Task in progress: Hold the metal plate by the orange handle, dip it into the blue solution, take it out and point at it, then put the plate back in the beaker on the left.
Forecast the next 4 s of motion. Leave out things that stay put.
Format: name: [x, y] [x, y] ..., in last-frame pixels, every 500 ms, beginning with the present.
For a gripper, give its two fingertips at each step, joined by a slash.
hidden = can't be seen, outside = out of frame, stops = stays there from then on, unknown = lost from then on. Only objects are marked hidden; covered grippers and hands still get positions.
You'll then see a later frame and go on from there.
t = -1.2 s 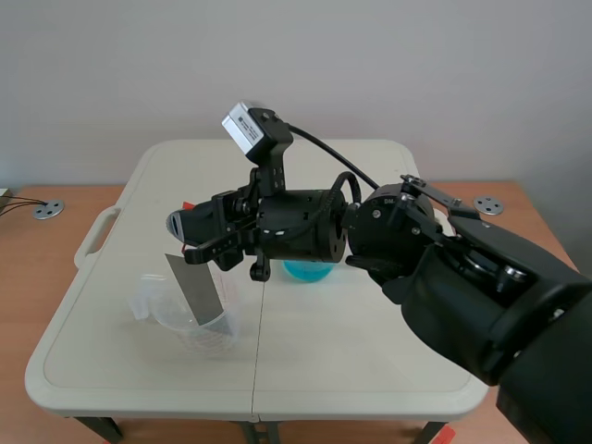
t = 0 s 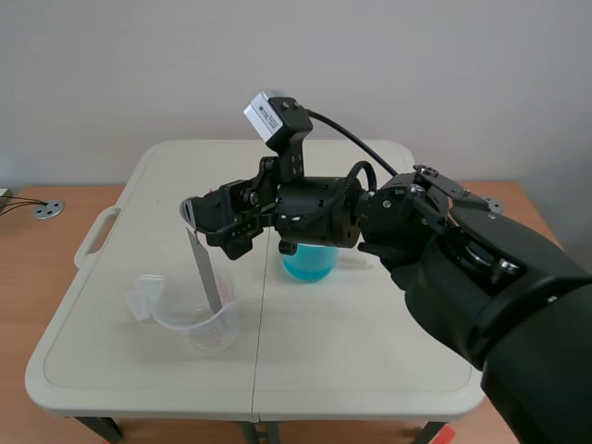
metal plate with orange handle: [205, 258] [226, 252] stops
robot's left gripper: outside outside outside outside [70, 332]/[148, 393] [84, 238]/[169, 308] [89, 211]/[173, 289] stops
robot's right gripper: [192, 206]/[217, 199] [222, 165]/[256, 161] [209, 138]/[269, 127] [262, 134]/[324, 99] [312, 224]/[371, 175] [392, 247]/[459, 198] [411, 271]/[479, 212] stops

